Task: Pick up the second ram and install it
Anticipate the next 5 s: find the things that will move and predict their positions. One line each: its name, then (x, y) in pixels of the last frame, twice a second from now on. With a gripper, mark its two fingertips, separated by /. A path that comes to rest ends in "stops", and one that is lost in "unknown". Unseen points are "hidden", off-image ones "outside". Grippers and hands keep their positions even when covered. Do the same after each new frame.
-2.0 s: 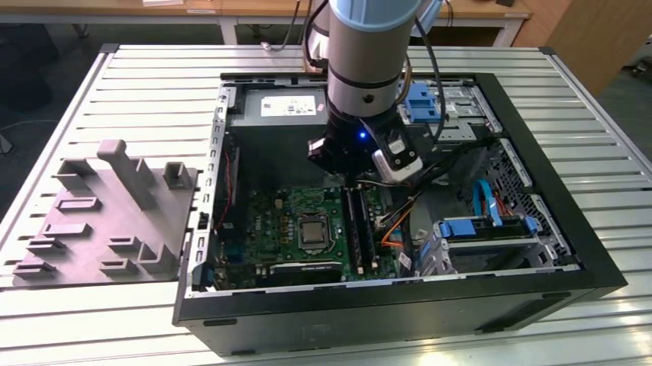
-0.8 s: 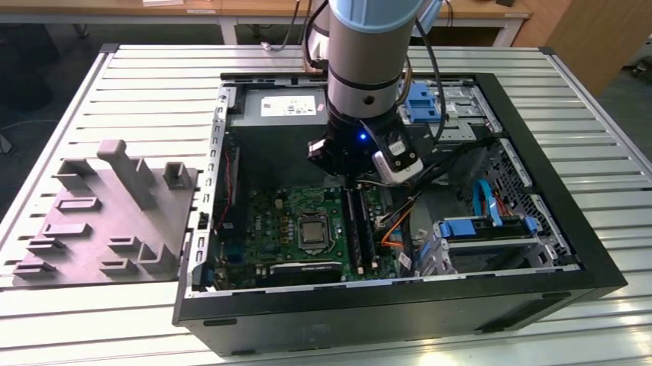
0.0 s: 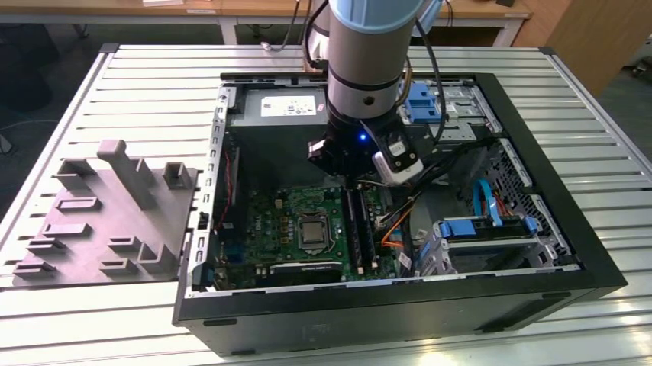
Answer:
gripper: (351, 188)/(351, 188) (352, 192)/(352, 192) (352, 193)/(352, 193) (353, 198)/(353, 198) (354, 203)/(353, 203) (354, 203)/(354, 203) (353, 202)/(353, 202) (353, 198)/(353, 198) stops

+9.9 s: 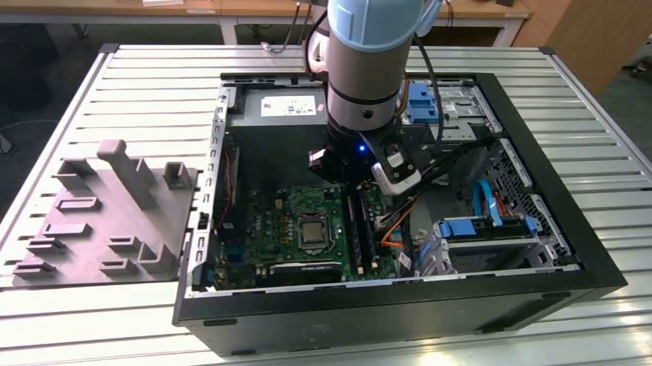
gripper: (351, 195)/(351, 195) (351, 195)/(351, 195) (351, 195)/(351, 195) (351, 193)/(351, 193) (352, 190)/(351, 190) (352, 190)/(352, 190) (352, 195)/(352, 195) (353, 201)/(353, 201) (354, 207)/(354, 207) (356, 214)/(355, 214) (357, 222)/(357, 222)

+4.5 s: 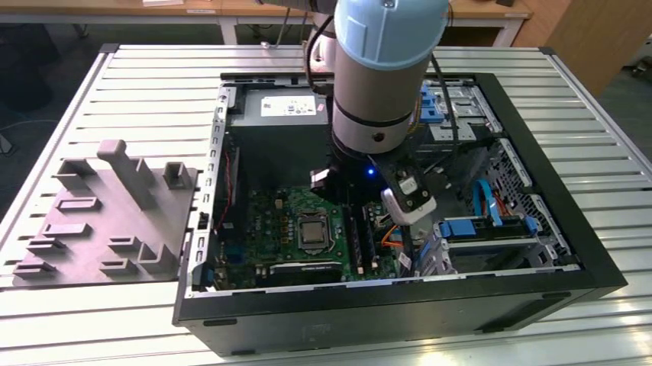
gripper: (356, 214)/(355, 214) (357, 222)/(357, 222) (358, 230)/(358, 230) (359, 236)/(359, 236) (360, 241)/(360, 241) (360, 244)/(360, 244) (361, 247)/(361, 247) stops

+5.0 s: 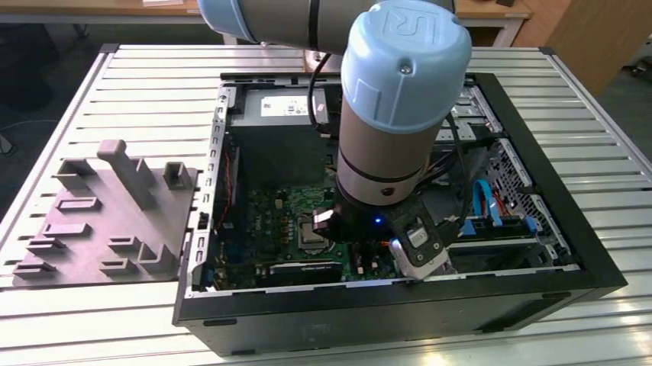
gripper: (360, 251)/(360, 251) (360, 251)/(360, 251) (360, 251)/(360, 251) (360, 252)/(360, 252) (360, 252)/(359, 252) (359, 252)/(359, 252) (360, 250)/(360, 250) (361, 246)/(361, 246) (361, 245)/(361, 245) (360, 237)/(360, 237) (358, 229)/(358, 229)

